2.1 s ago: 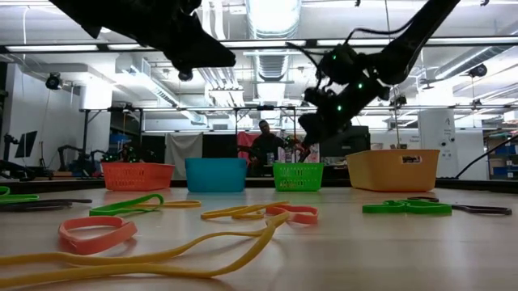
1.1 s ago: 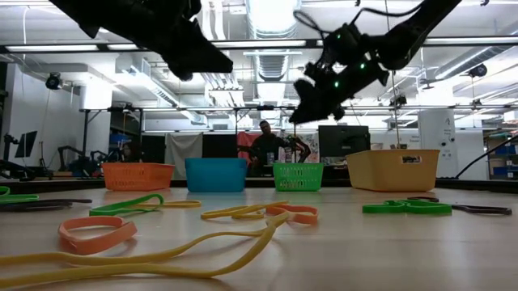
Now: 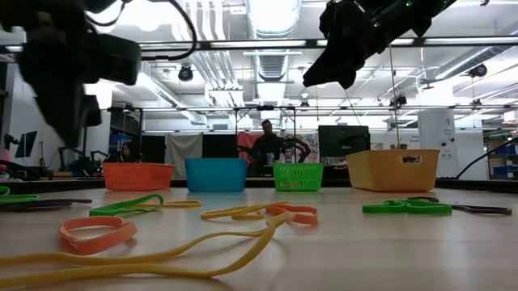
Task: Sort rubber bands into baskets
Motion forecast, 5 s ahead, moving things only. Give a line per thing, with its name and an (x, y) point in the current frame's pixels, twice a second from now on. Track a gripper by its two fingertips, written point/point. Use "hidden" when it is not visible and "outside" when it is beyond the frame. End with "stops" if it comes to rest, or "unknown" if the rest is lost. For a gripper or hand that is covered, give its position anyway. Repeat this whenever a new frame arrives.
black rubber band: (42, 205) (41, 203) (41, 201) (41, 201) (43, 202) (45, 203) (42, 198) (74, 144) (152, 69) (162, 74) (168, 91)
black rubber band: (24, 208) (24, 208) (24, 208) (24, 208) (24, 208) (24, 208) (23, 207) (87, 179) (129, 125) stops
robot's left gripper: (68, 144)/(65, 135) (57, 186)/(50, 183) (60, 207)/(57, 208) (64, 176)/(64, 176) (67, 183)/(63, 182) (51, 208)/(41, 209) (48, 195)/(48, 195) (113, 109)/(113, 109) (153, 46)/(153, 46) (155, 47)/(155, 47) (152, 51)/(152, 51)
robot's right gripper: (305, 79)/(305, 83) (305, 79)/(305, 83) (305, 79)/(305, 83) (305, 79)/(305, 83) (305, 80)/(305, 83) (306, 82)/(306, 85) (306, 82)/(306, 86) (305, 82)/(305, 85) (255, 74)/(254, 78) (193, 52)/(193, 58) (173, 33)/(170, 39)

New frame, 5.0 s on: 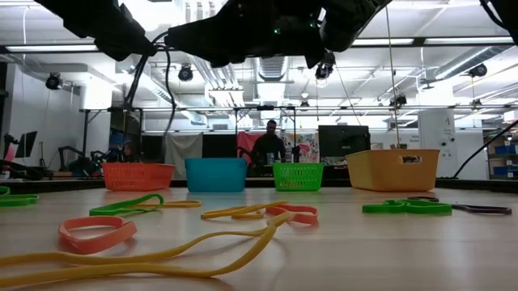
black rubber band: (168, 91) (173, 95) (179, 100) (206, 111) (308, 113) (363, 120) (379, 152) hidden hidden hidden hidden
black rubber band: (129, 125) (137, 159) (144, 194) (146, 200) stops
robot's left gripper: (152, 51)/(152, 51) (153, 50)/(153, 50) (127, 91)/(124, 87) (106, 114)/(102, 108) (115, 114)/(113, 109) (121, 114)/(119, 110) (121, 114)/(119, 110) (117, 115)/(115, 110) (22, 119)/(19, 105) (2, 148)/(6, 144) (15, 161)/(23, 159)
robot's right gripper: (173, 33)/(170, 39) (171, 33)/(170, 34) (170, 36)/(170, 36) (205, 55)/(205, 55) (316, 60)/(316, 60) (366, 87)/(366, 87) (374, 131)/(374, 131) (377, 132)/(383, 130) (354, 116)/(360, 114) (338, 104)/(343, 103) (336, 103)/(341, 102)

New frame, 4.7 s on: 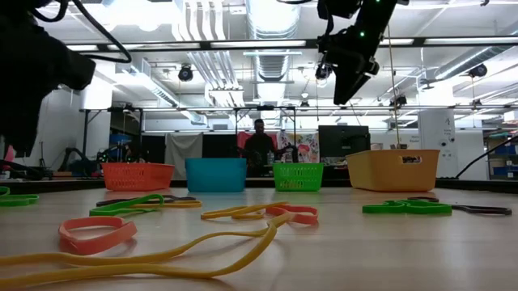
green rubber band: (2, 192) (2, 192) (2, 192) (15, 180) (56, 142) (110, 118) (135, 135) hidden hidden hidden hidden
robot's left gripper: (20, 149)/(25, 146) outside/(6, 172) outside outside (48, 143)/(48, 143) (123, 95)/(123, 95) (147, 124)/(147, 124) (142, 151)/(142, 152) (140, 153)/(145, 156) (171, 110)/(175, 110) (174, 99)/(172, 98)
robot's right gripper: (338, 104)/(343, 103) (336, 105)/(341, 104) (338, 110)/(343, 109) (337, 110)/(342, 109) (339, 113)/(344, 112) (336, 119)/(341, 117) (329, 116)/(334, 115) (329, 116)/(334, 115) (329, 116)/(334, 115) (332, 122)/(337, 121) (342, 115)/(340, 117)

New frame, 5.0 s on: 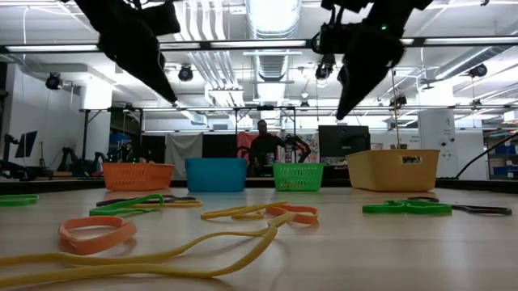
green rubber band: (423, 208) (423, 208) (423, 208) (423, 208) (423, 208) (423, 208) (407, 190) (381, 160) (355, 131) (317, 107) (271, 87)
robot's left gripper: (174, 99)/(172, 98) (178, 84)/(174, 83) (181, 83)/(178, 87) (190, 83)/(187, 87) (193, 83)/(190, 85) (193, 83)/(191, 85) (193, 84)/(190, 86) (195, 83)/(192, 84) (208, 76)/(205, 74) (218, 59)/(214, 50) (227, 68)/(225, 57)
robot's right gripper: (342, 115)/(340, 117) (409, 125)/(407, 126) (470, 117)/(471, 116) (453, 117)/(462, 119) (470, 119)/(473, 126) (414, 159)/(403, 161) (412, 205)/(401, 199) (404, 205)/(404, 205) (362, 128)/(362, 128) (276, 66)/(276, 66) (239, 51)/(239, 51)

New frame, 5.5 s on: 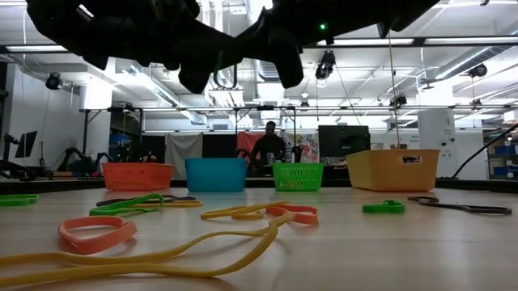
green rubber band: (225, 68) (214, 77) (203, 87) (169, 121) hidden hidden hidden hidden hidden hidden hidden
robot's left gripper: (240, 56)/(235, 44) (238, 45)/(238, 44) (235, 44)/(235, 44) (178, 111)/(178, 111) (145, 154)/(145, 154) (141, 163)/(142, 163) (144, 157)/(150, 159) (159, 119)/(159, 116) (140, 124)/(131, 120) (137, 156)/(129, 157) (113, 198)/(104, 201)
robot's right gripper: (227, 51)/(227, 51) (229, 46)/(229, 45) (251, 45)/(254, 43) (277, 84)/(280, 82) (279, 95)/(283, 92) (279, 95)/(283, 92) (280, 97)/(284, 94) (282, 101)/(285, 98) (303, 112)/(304, 110) (322, 100)/(321, 101) (321, 101)/(321, 102)

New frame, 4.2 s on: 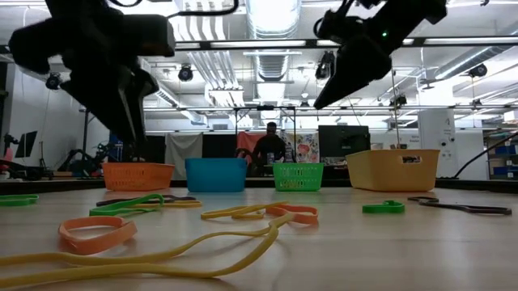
black rubber band: (146, 200) (146, 200) (147, 199) (147, 191) (158, 187) (159, 196) (154, 203) (154, 203) (152, 203) (147, 202) (142, 201)
yellow rubber band: (162, 205) (162, 205) (162, 205) (162, 205) (162, 205) (162, 205) (162, 205) (162, 205) (156, 203) (142, 198) (128, 193)
robot's left gripper: (140, 143)/(131, 143) (132, 169)/(123, 171) (106, 204)/(98, 208) (101, 200)/(101, 200) (165, 97)/(165, 97) (187, 48)/(187, 48) (152, 143)/(148, 143) (145, 183)/(131, 188) (138, 204)/(129, 208) (139, 192)/(139, 192) (146, 138)/(146, 138)
robot's right gripper: (317, 108)/(316, 107) (322, 101)/(321, 102) (319, 98)/(319, 100) (319, 98)/(319, 100) (315, 92)/(314, 95) (304, 74)/(303, 80) stops

